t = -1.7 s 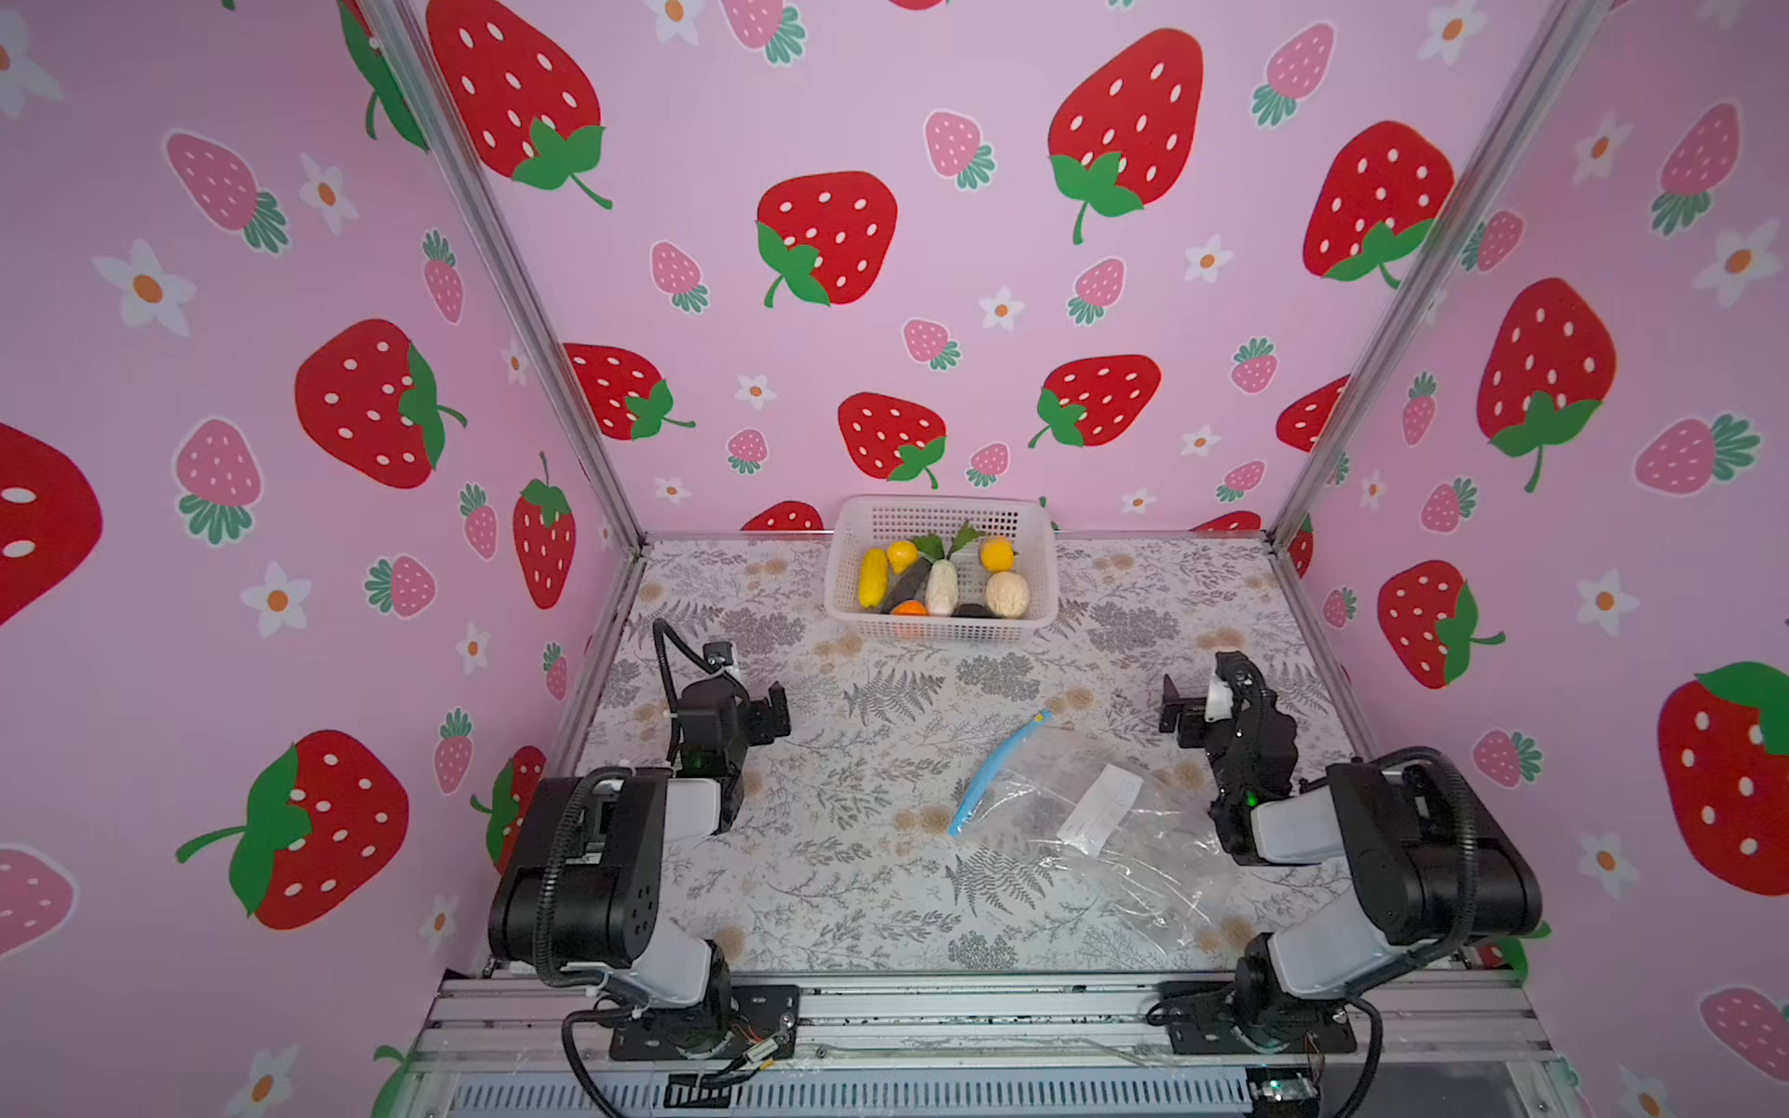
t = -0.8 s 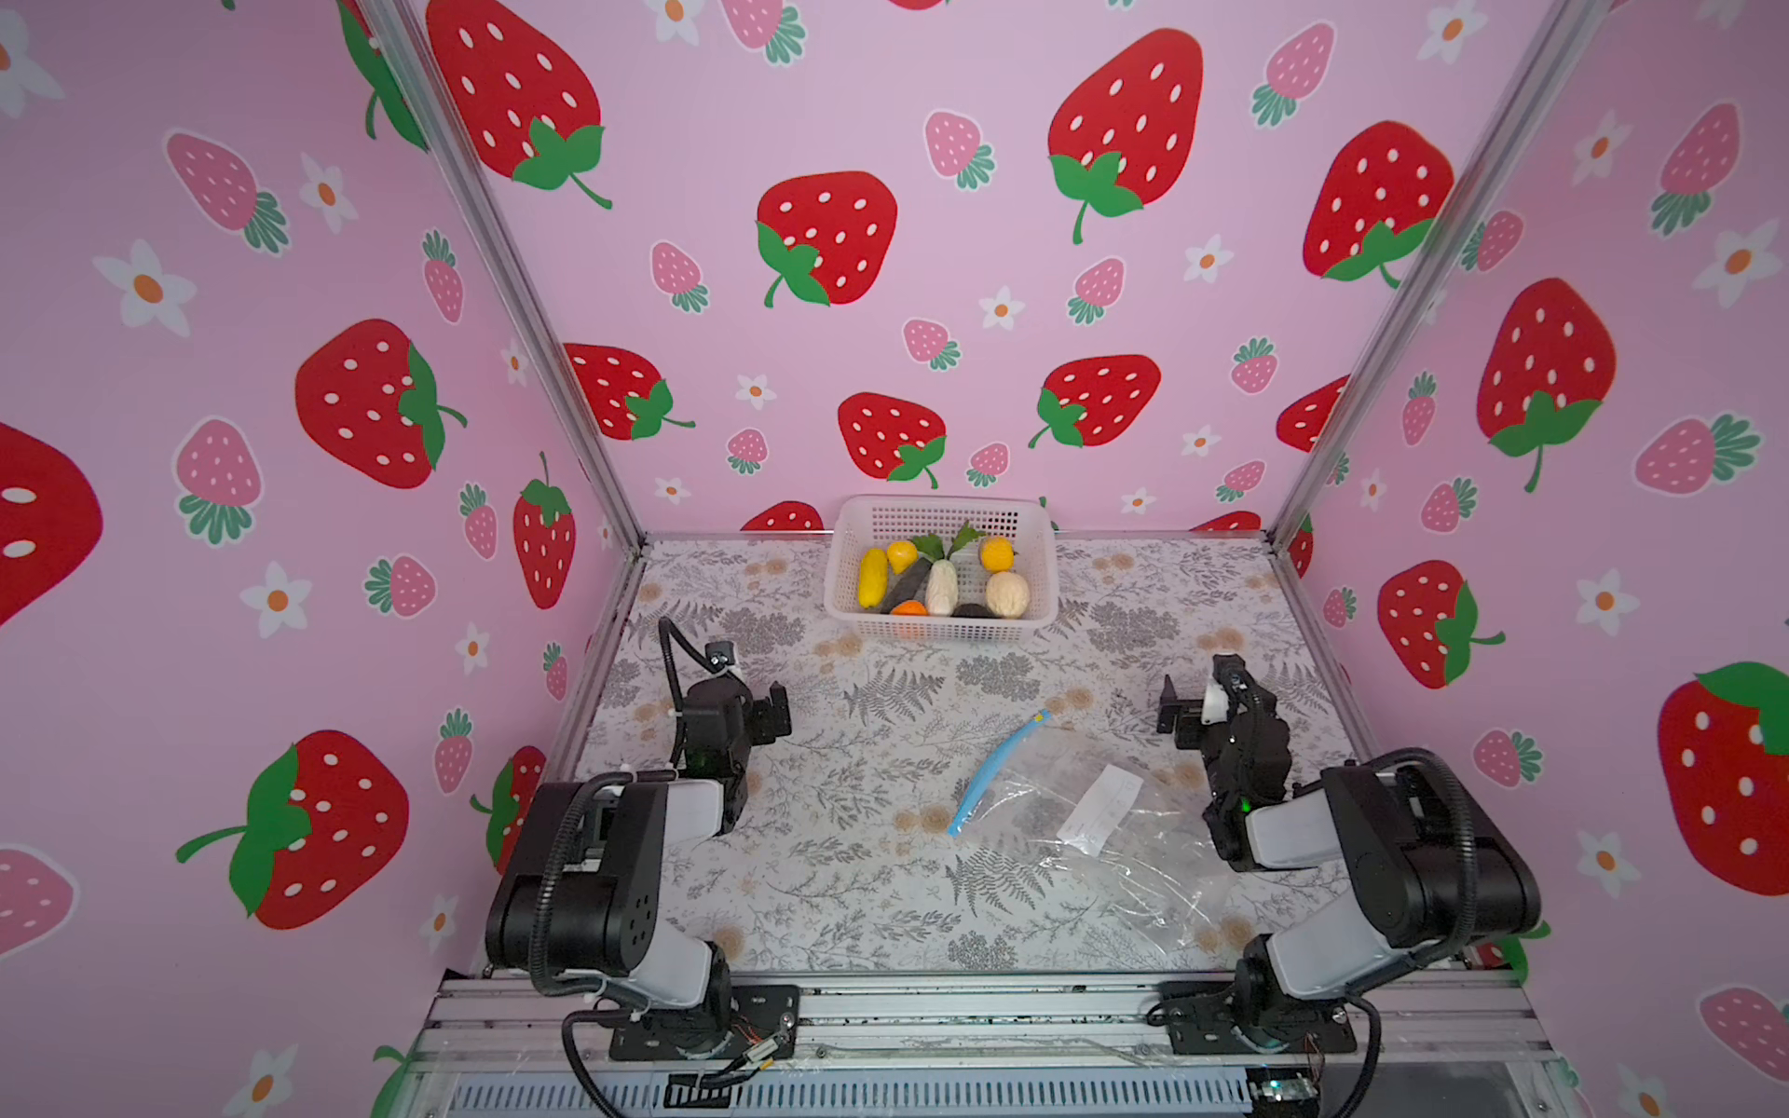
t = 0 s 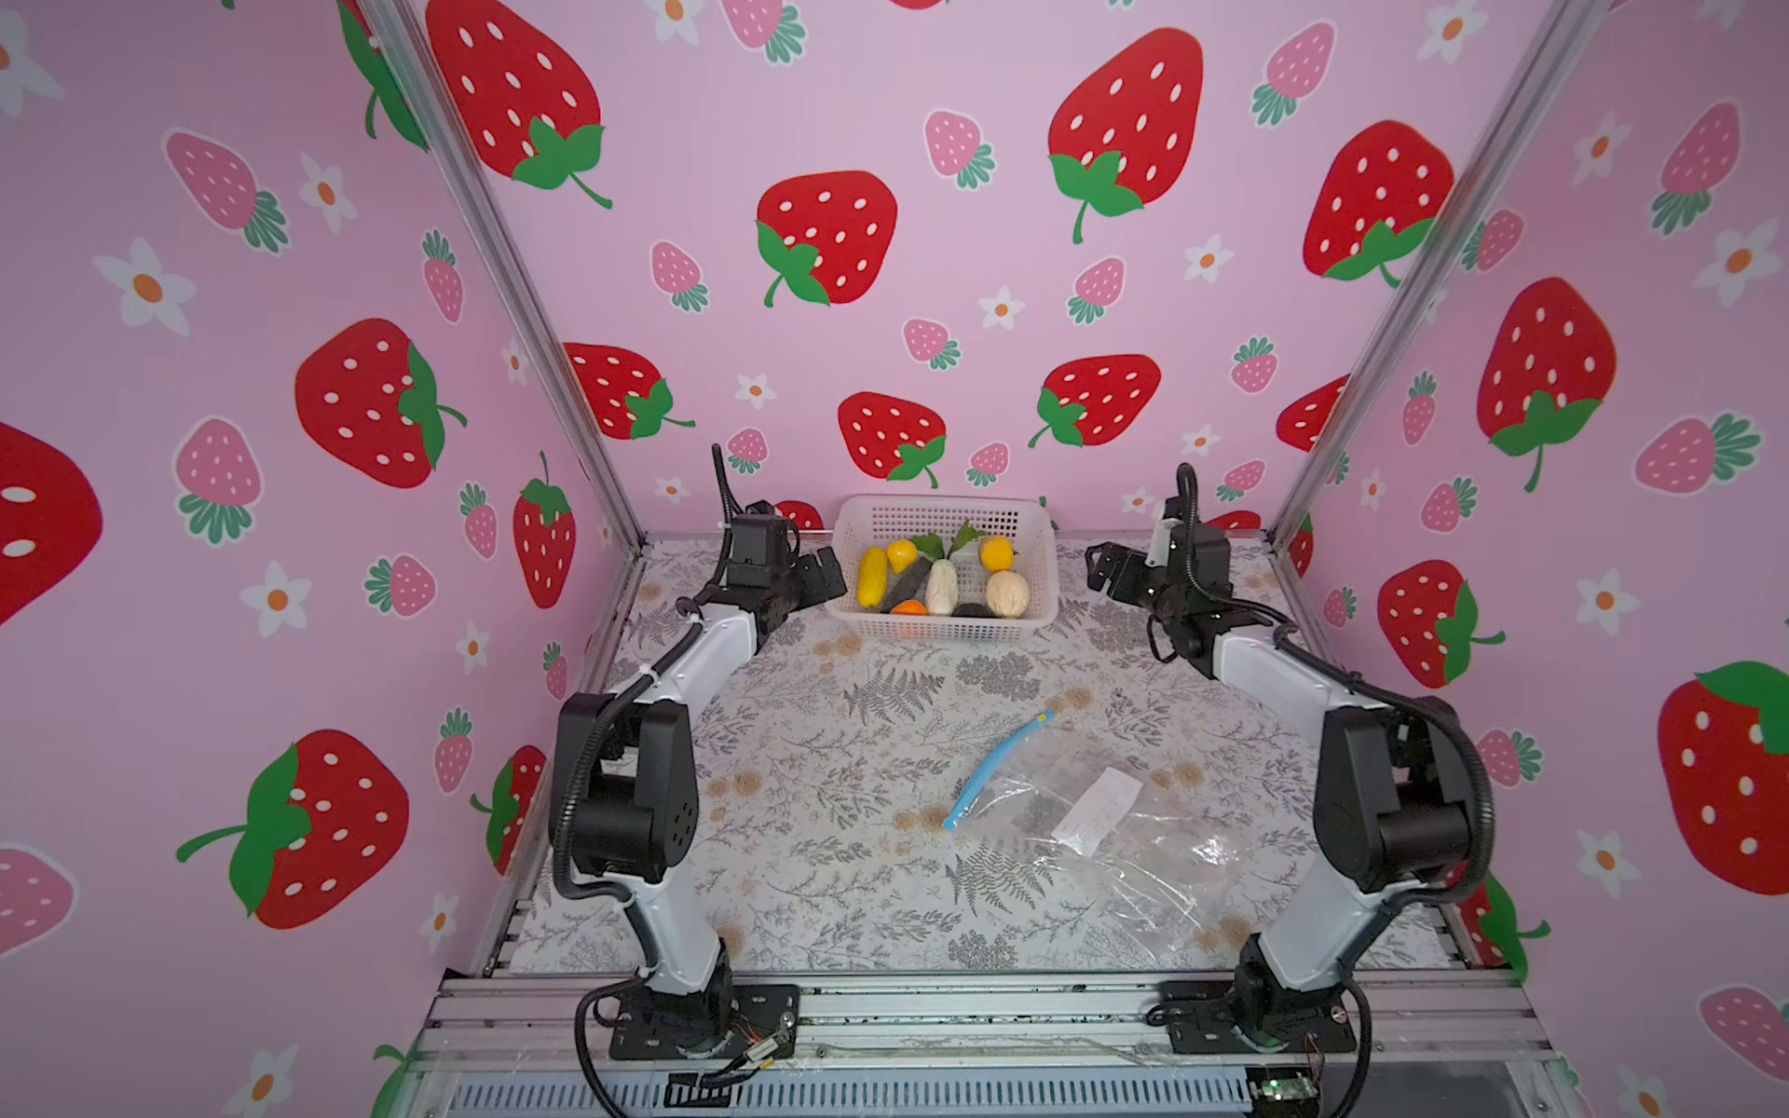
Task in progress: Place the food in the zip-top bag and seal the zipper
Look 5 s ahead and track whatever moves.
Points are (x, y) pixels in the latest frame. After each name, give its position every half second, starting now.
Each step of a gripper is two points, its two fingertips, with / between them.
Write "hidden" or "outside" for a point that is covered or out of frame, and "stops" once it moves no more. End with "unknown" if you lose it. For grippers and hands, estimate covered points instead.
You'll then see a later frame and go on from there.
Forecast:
white plastic basket: (942, 567) (940, 565) (928, 565) (908, 564) stops
clear zip-top bag with blue zipper: (1099, 830) (1099, 830) (1099, 830) (1099, 830) (1099, 830) (1099, 830) (1099, 830) (1096, 823) (1111, 804) (1144, 774) (1140, 759)
small orange fruit: (911, 612) (907, 610) (894, 609) (875, 609) stops
dark avocado: (973, 612) (967, 610) (954, 608) (936, 607) stops
cream-coloured pear: (1006, 593) (1003, 591) (990, 589) (970, 587) stops
oblong yellow mango: (872, 576) (868, 578) (855, 578) (836, 576) stops
small yellow lemon: (900, 556) (896, 556) (883, 555) (864, 553) stops
white radish with green leaves: (942, 576) (938, 574) (925, 573) (906, 573) stops
round golden-yellow fruit: (998, 553) (992, 552) (977, 550) (956, 548) stops
long dark eggplant: (906, 584) (902, 584) (889, 583) (869, 581) stops
robot's left gripper: (780, 587)/(837, 568) (811, 597)/(859, 572) (825, 595)/(873, 571) (797, 598)/(845, 571) (772, 644)/(826, 609) (770, 722)/(827, 685) (771, 726)/(827, 690) (771, 726)/(827, 690) (776, 731)/(830, 694) (843, 737)/(896, 707) (982, 740)/(1025, 724)
robot's right gripper: (1092, 545)/(1140, 563) (1026, 554)/(1067, 567) (1002, 542)/(1041, 553) (983, 543)/(1030, 553) (1003, 580)/(1072, 588) (994, 725)/(1051, 733) (984, 742)/(1027, 748) (1013, 750)/(1018, 751) (1039, 703)/(1039, 703) (1052, 686)/(1052, 686) (1059, 704)/(1059, 704)

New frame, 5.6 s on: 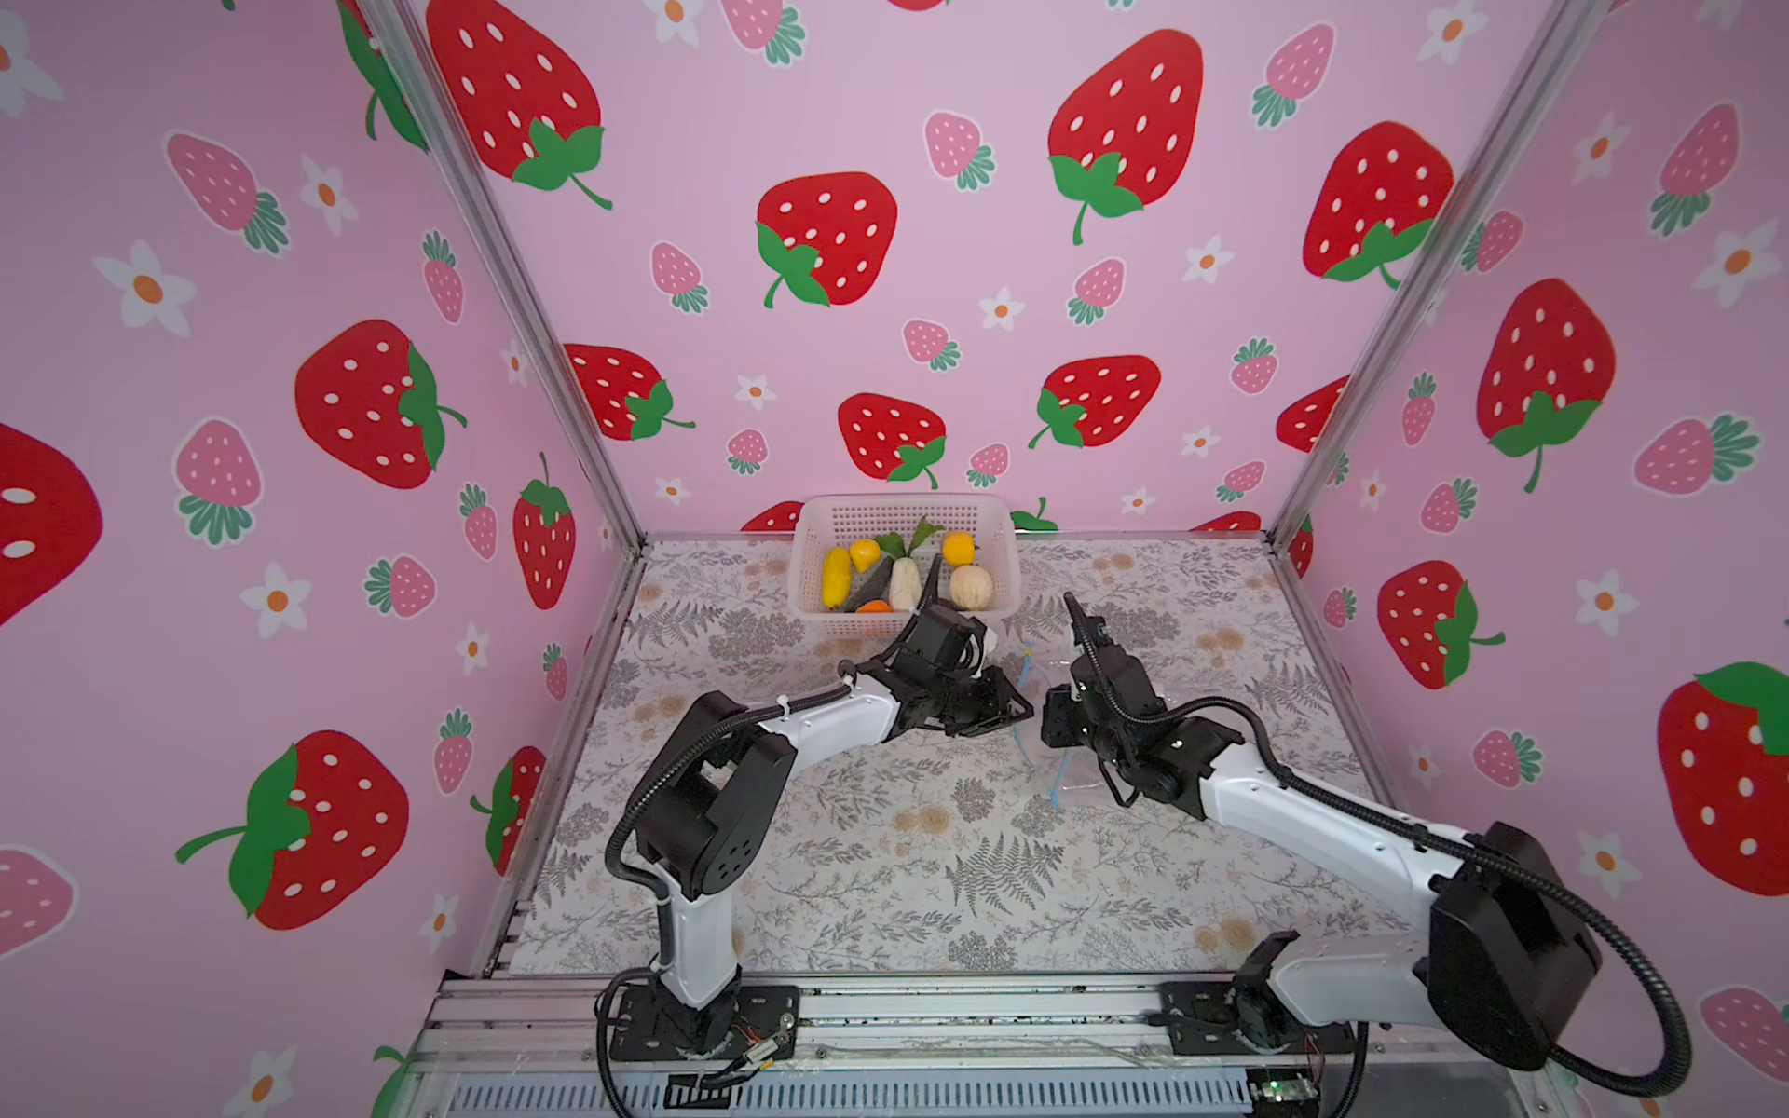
robot's left gripper: (1022, 717)/(1034, 712) (1028, 714)/(1029, 714) (1027, 712)/(1028, 712) (1026, 714)/(1027, 713) (1020, 724)/(1021, 724) (1002, 720)/(1026, 717) (971, 670)/(1018, 665) (895, 573)/(947, 567) (860, 579)/(901, 573) (860, 602)/(898, 597) (856, 616)/(890, 613)

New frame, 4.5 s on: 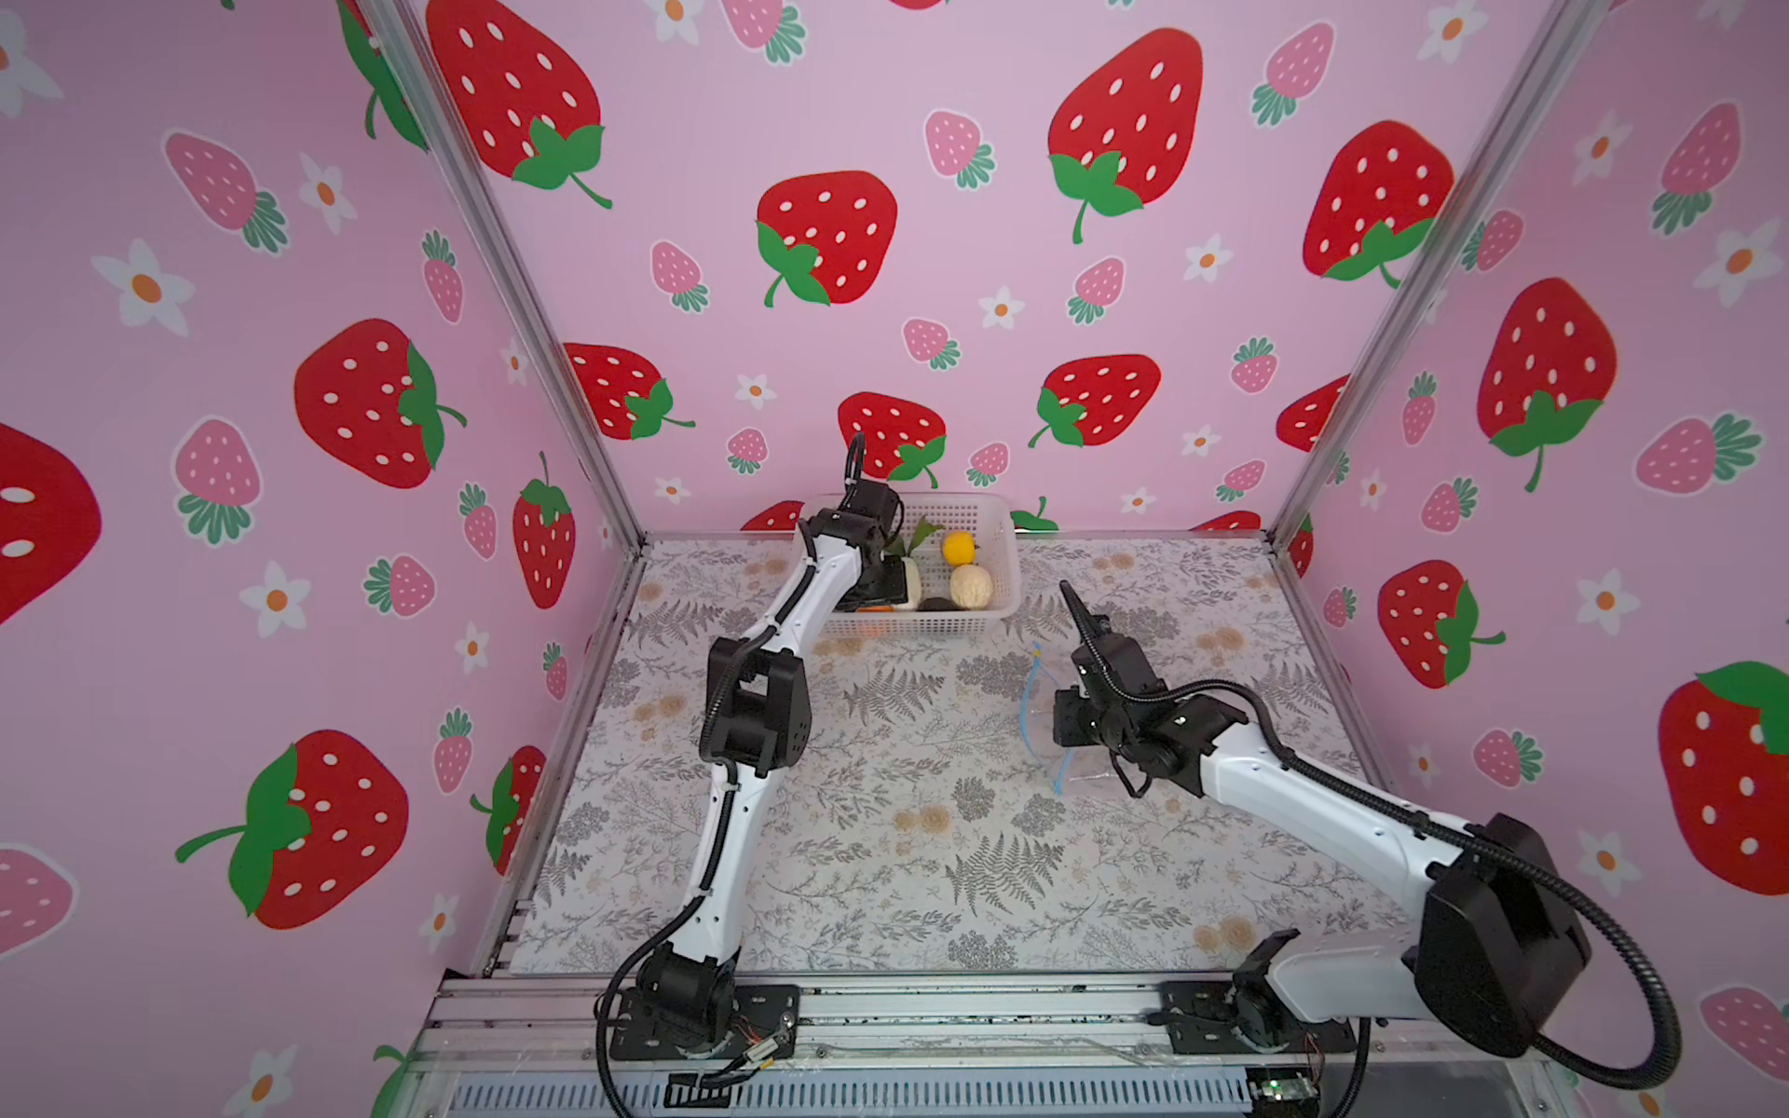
small orange fruit: (875, 609) hidden hidden hidden (864, 611) (864, 598) (907, 601) (989, 638) (1015, 657) (1027, 681) (1045, 696)
robot's left gripper: (860, 602)/(898, 597) (856, 616)/(890, 613) (848, 625)/(886, 621) (851, 625)/(883, 622) (847, 601)/(879, 595) (847, 598)/(877, 587) (882, 598)/(909, 580) (989, 637)/(1015, 618) (997, 668)/(1022, 649) (1006, 674)/(1034, 655) (1003, 676)/(1038, 653)
robot's right gripper: (1066, 698)/(1066, 698) (1061, 696)/(1061, 696) (1060, 692)/(1060, 692) (1060, 689)/(1060, 689) (1058, 688)/(1058, 688) (1054, 687)/(1054, 687) (1050, 683)/(1050, 683) (1051, 668)/(1051, 668) stops

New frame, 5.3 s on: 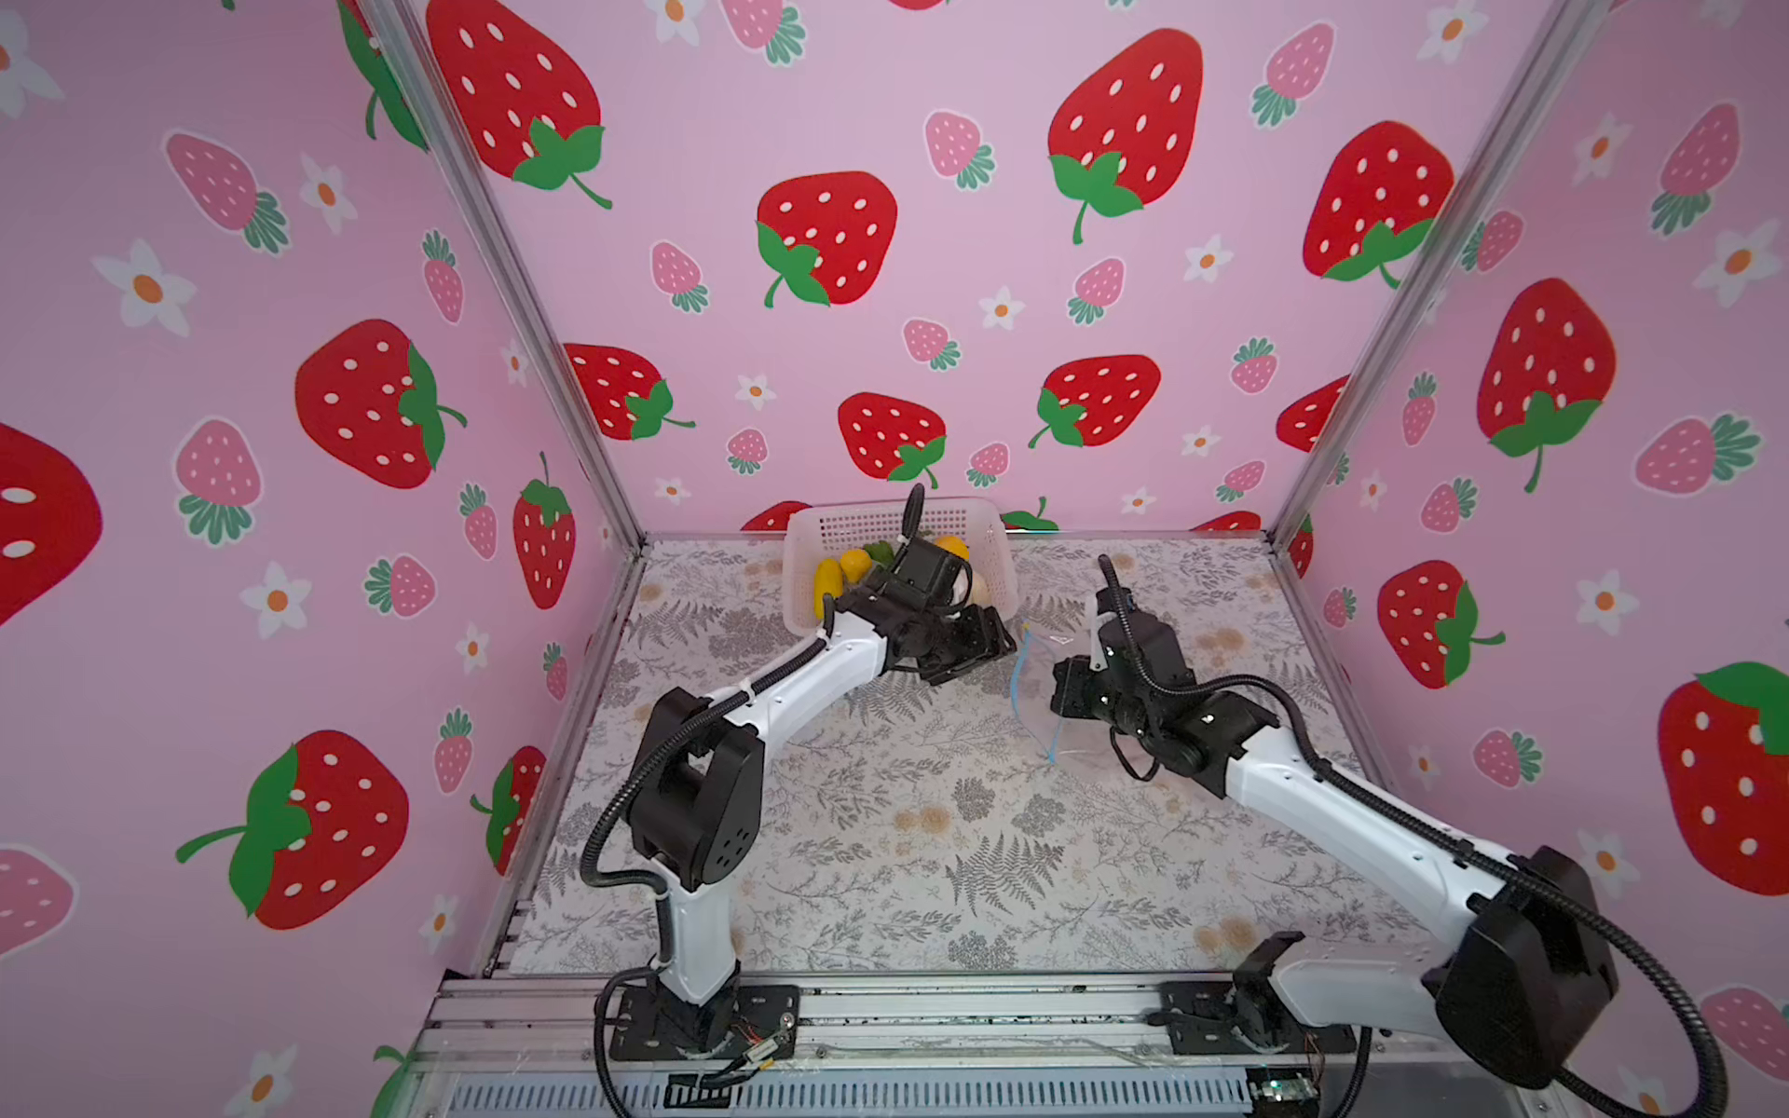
dark avocado: hidden (934, 612) (934, 612) (934, 613) (937, 615) (939, 618) (939, 618) (939, 618) (937, 618) (939, 604) (1012, 634)
robot's left gripper: (972, 664)/(1014, 646) (914, 579)/(960, 570) (912, 603)/(953, 597) (925, 617)/(966, 612) (919, 625)/(970, 618) (924, 625)/(970, 622) (922, 628)/(969, 626) (926, 630)/(964, 628) (922, 615)/(960, 610) (923, 598)/(962, 586) (997, 632)/(1032, 612)

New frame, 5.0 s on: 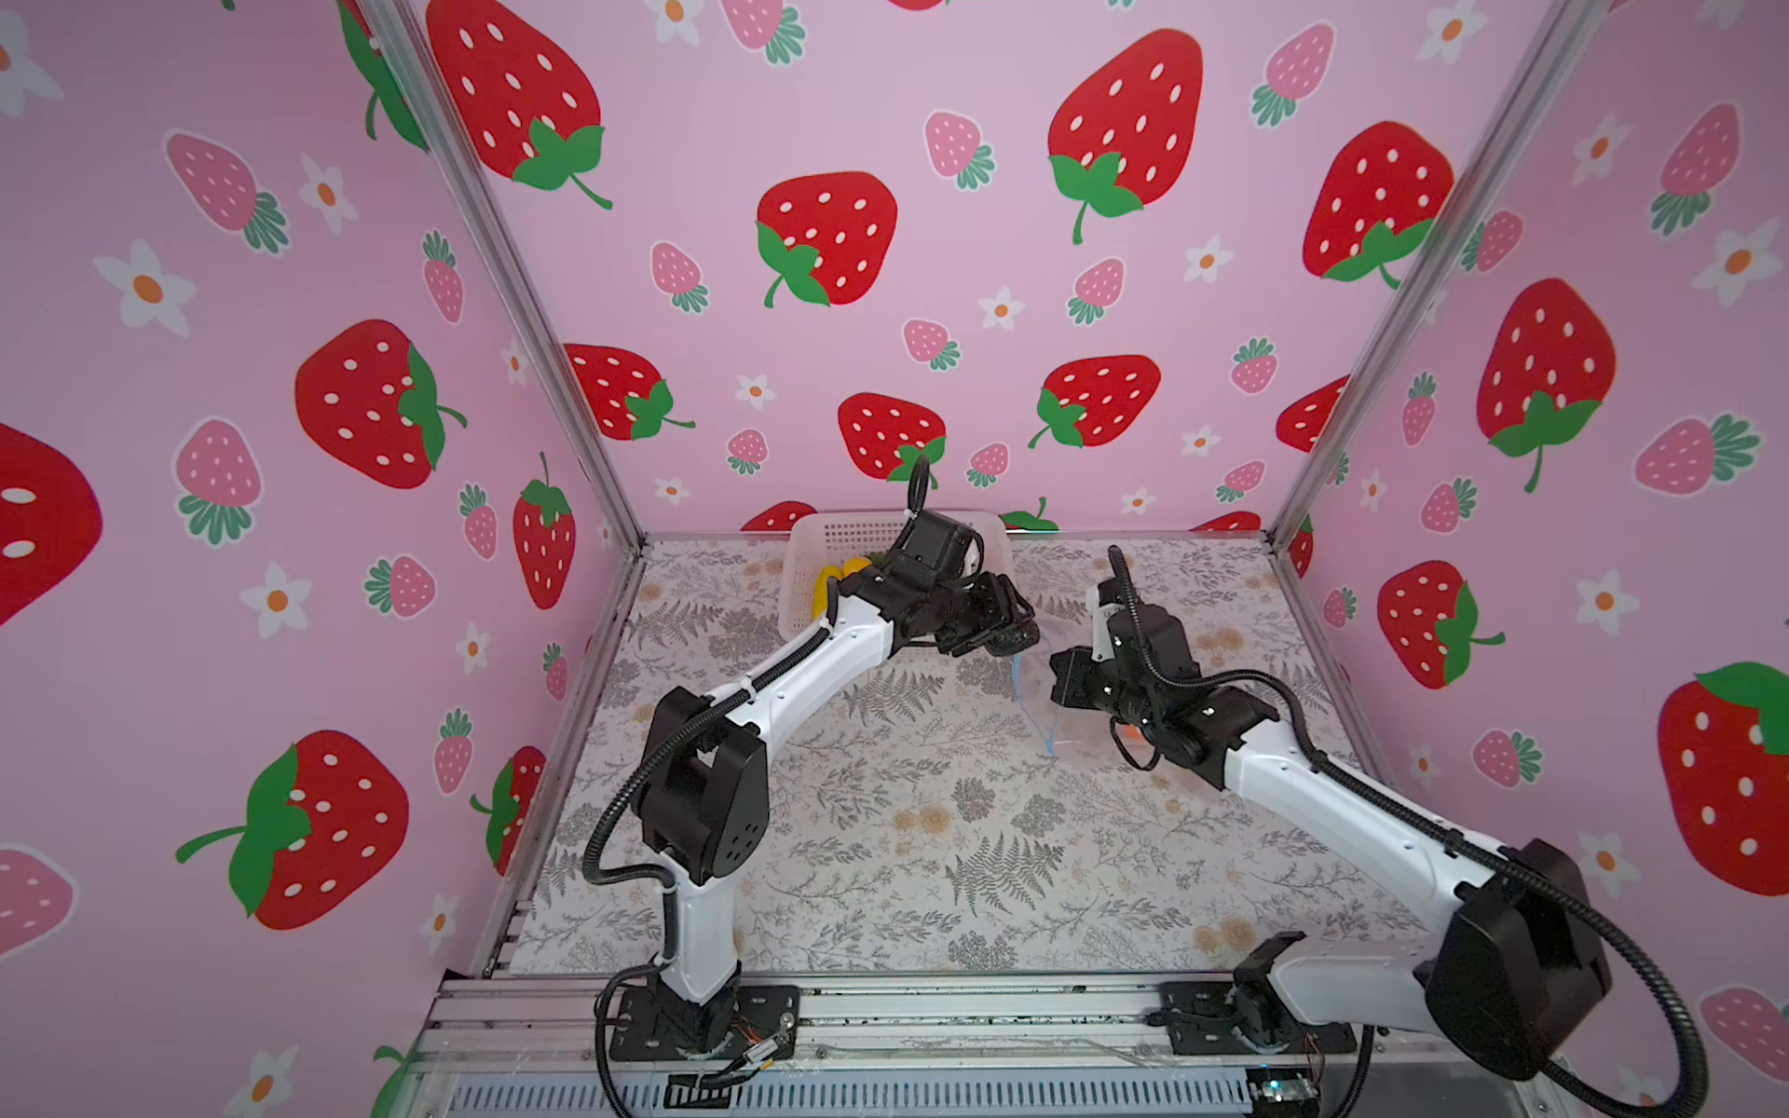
dark avocado: (1012, 634) (1023, 646) (1028, 641) (1024, 657) (1029, 673) (1050, 692) (1072, 712) (1087, 720) stops
robot's left gripper: (997, 632)/(1032, 612) (1010, 648)/(1040, 622) (1018, 641)/(1047, 613) (1011, 665)/(1039, 637) (1008, 671)/(1036, 643) (1011, 683)/(1043, 658) (1006, 685)/(1048, 654) (976, 659)/(1024, 638) (940, 594)/(987, 583) (938, 606)/(989, 595) (943, 609)/(987, 596)

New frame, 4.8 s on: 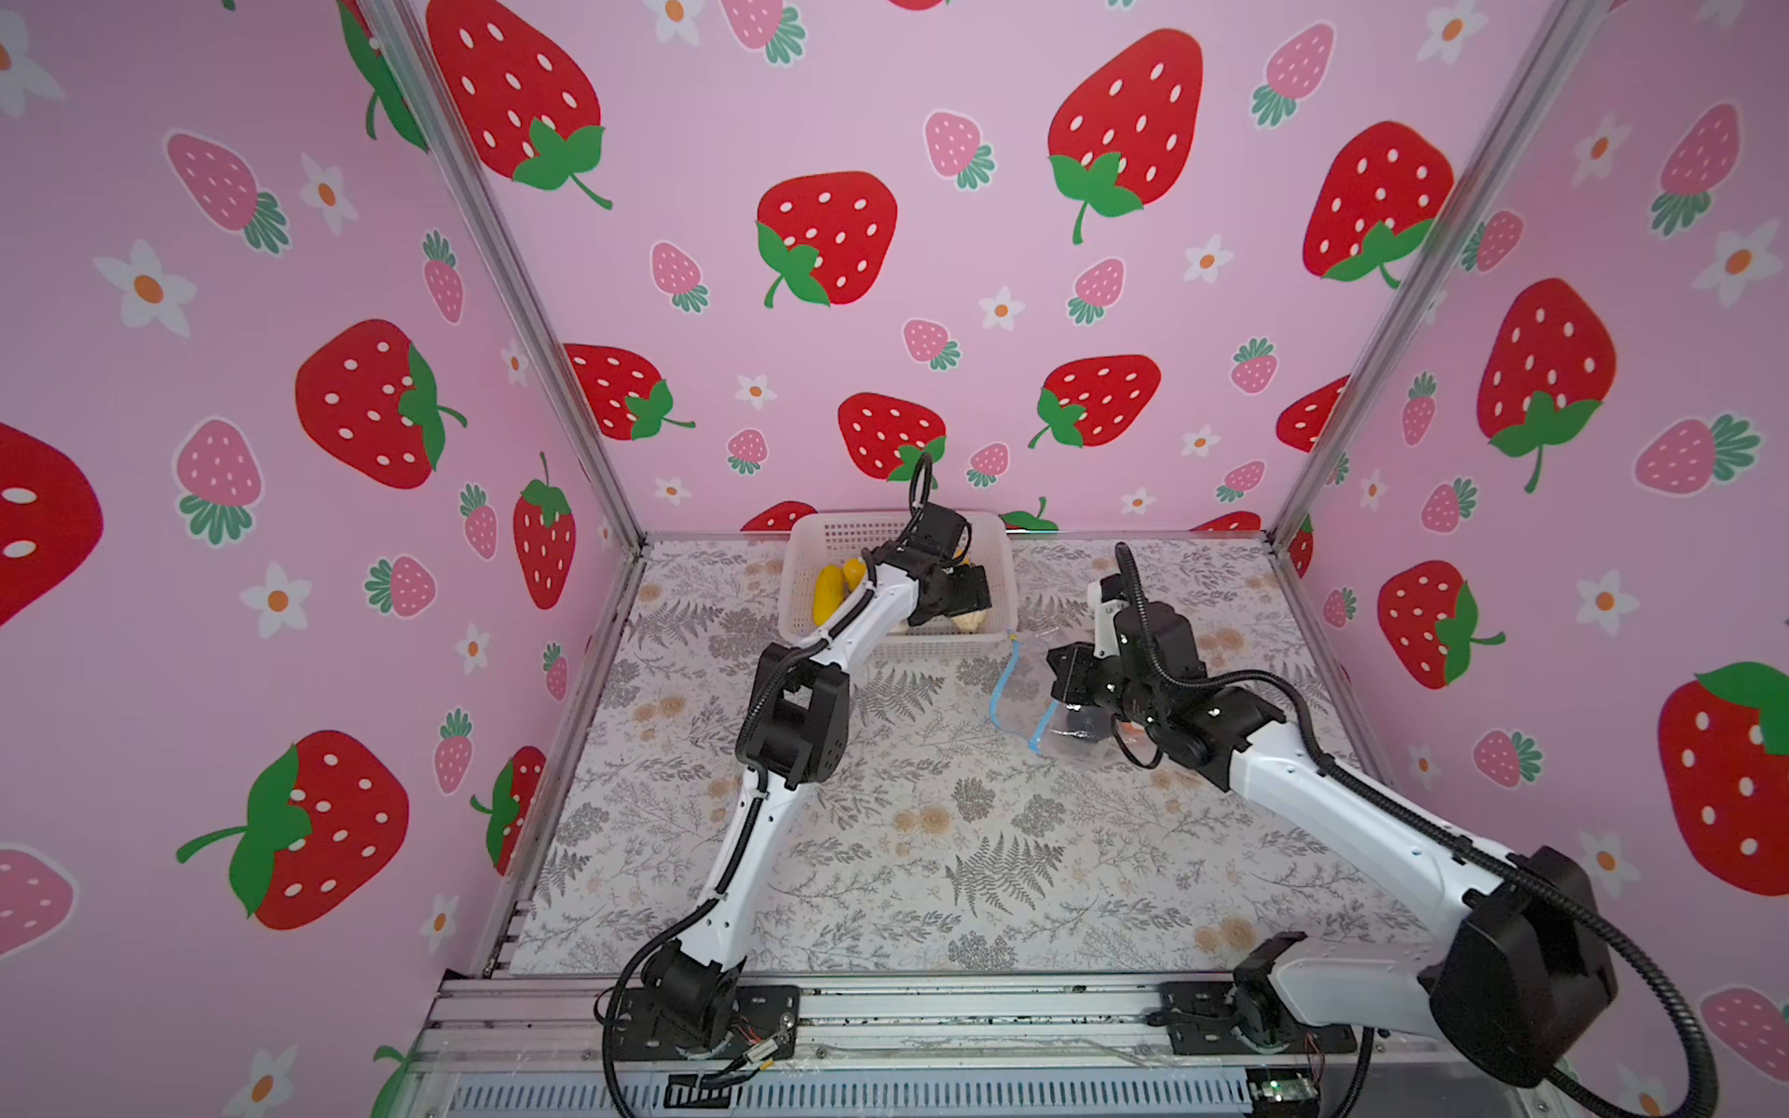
cream-coloured pear: (967, 607) (964, 607) (960, 595) (959, 603) (986, 650) (998, 672) (1010, 694) (1015, 703) (1023, 715) (1057, 735) (1057, 735)
robot's left gripper: (939, 611)/(988, 598) (947, 608)/(983, 596) (944, 597)/(979, 586) (940, 603)/(978, 591) (963, 650)/(1002, 641) (986, 672)/(1023, 665) (998, 688)/(1034, 682) (1002, 696)/(1038, 691) (998, 704)/(1044, 698) (993, 694)/(1040, 689) (951, 606)/(995, 600)

